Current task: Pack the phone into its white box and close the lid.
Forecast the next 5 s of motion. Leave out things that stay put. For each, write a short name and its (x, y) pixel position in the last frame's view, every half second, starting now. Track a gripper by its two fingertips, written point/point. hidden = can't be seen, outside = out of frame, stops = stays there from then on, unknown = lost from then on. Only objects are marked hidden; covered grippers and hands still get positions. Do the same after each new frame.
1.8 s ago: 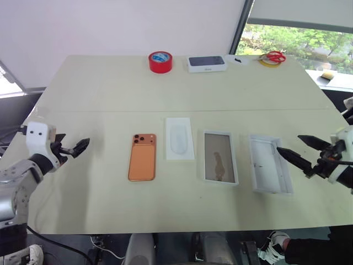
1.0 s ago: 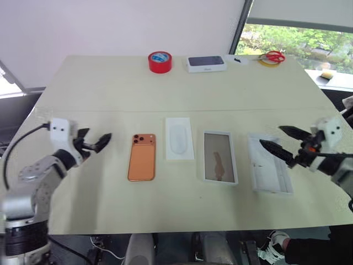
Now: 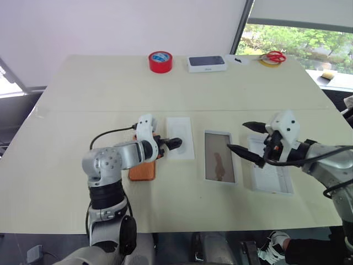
white insert tray: (180, 139) (182, 138) (181, 134) (173, 123) (165, 114) (175, 124) (183, 132) (184, 140) (185, 142) stops
white box base with brown interior: (220, 157) (220, 157) (220, 157) (209, 154) (195, 146) (191, 145) (189, 144) stops
left gripper: (182, 141)/(169, 141) (175, 146)/(173, 143) (172, 135)/(171, 137) (163, 125)/(162, 128) (156, 116)/(154, 120) (165, 126)/(164, 129) (174, 134)/(172, 137) (177, 130)/(174, 134) (164, 137)/(154, 132) (151, 147)/(138, 134) (145, 146)/(130, 134)
right gripper: (227, 145)/(242, 124) (223, 162)/(234, 139) (215, 190)/(221, 163) (204, 183)/(207, 169) (189, 172)/(191, 168) (202, 162)/(206, 152) (213, 155)/(218, 140) (211, 145)/(214, 136) (194, 133)/(195, 129) (183, 133)/(183, 130) (182, 133)/(182, 131)

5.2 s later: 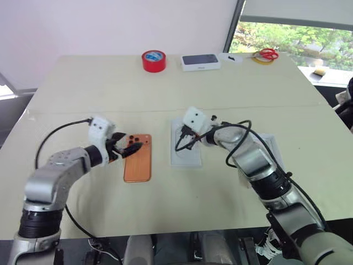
orange phone: (142, 157) (142, 157) (141, 158) (143, 155) (144, 152) (147, 147) (152, 138) (157, 130) (189, 135) (191, 141) (190, 143)
left gripper: (142, 144)/(126, 134) (131, 158)/(127, 162) (144, 158)/(138, 163) (149, 154)/(144, 159) (153, 150)/(150, 154) (154, 145)/(152, 148) (154, 137)/(152, 141) (154, 130)/(151, 134) (186, 135)/(183, 139) (194, 138)/(190, 141) (163, 128)/(161, 130)
right gripper: (181, 131)/(181, 129) (155, 156)/(155, 153) (152, 161)/(152, 158) (152, 160)/(152, 157) (153, 158)/(153, 156) (157, 153)/(157, 151) (166, 142)/(166, 141) (174, 131)/(175, 130) (233, 145)/(234, 144) (236, 142)/(237, 140) (229, 147)/(230, 145)

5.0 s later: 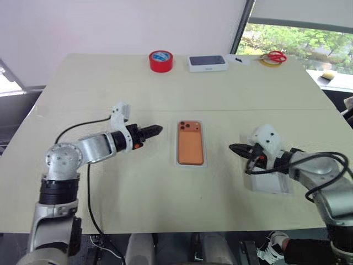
orange phone: (190, 143) (190, 143) (207, 153) (224, 164) (231, 168) stops
white insert tray: (191, 144) (191, 144) (208, 154) (224, 164) (231, 168) stops
white box base with brown interior: (191, 144) (191, 144) (208, 154) (224, 165) (231, 169) stops
white box lid with orange phone picture: (270, 164) (270, 164) (272, 165) (274, 166) (276, 167) (277, 166) (273, 162) (240, 155) (208, 149) (202, 158) (217, 160)
left gripper: (163, 128)/(161, 130) (173, 141)/(171, 144) (190, 151)/(188, 153) (207, 161)/(205, 162) (211, 164)/(210, 166) (206, 162)/(205, 164) (202, 159)/(201, 160) (192, 149)/(191, 151) (183, 140)/(182, 142) (187, 141)/(186, 142) (211, 150)/(210, 151)
right gripper: (229, 147)/(230, 145) (209, 142)/(210, 140) (224, 153)/(225, 151) (239, 164)/(239, 162) (248, 164)/(249, 163) (251, 163)/(253, 165) (249, 160)/(251, 162) (223, 151)/(225, 154) (197, 143)/(199, 146) (198, 143)/(201, 146) (234, 135)/(237, 139)

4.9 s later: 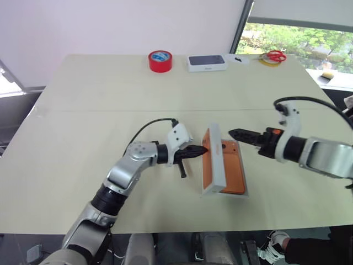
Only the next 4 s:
white box lid with orange phone picture: (213, 159) (229, 166) stops
left gripper: (208, 149)/(207, 151) (222, 151)/(221, 153) (200, 160)/(199, 161) (207, 160)/(206, 162) (213, 160)/(212, 162) (219, 156)/(218, 157) (208, 147)/(207, 148) (160, 136)/(159, 138) (124, 130)/(122, 131)
right gripper: (228, 132)/(232, 136) (255, 147)/(259, 151) (253, 160)/(260, 170) (250, 163)/(254, 169) (247, 167)/(249, 168) (242, 180)/(243, 179) (246, 172)/(247, 170) (255, 149)/(256, 147) (260, 134)/(261, 132)

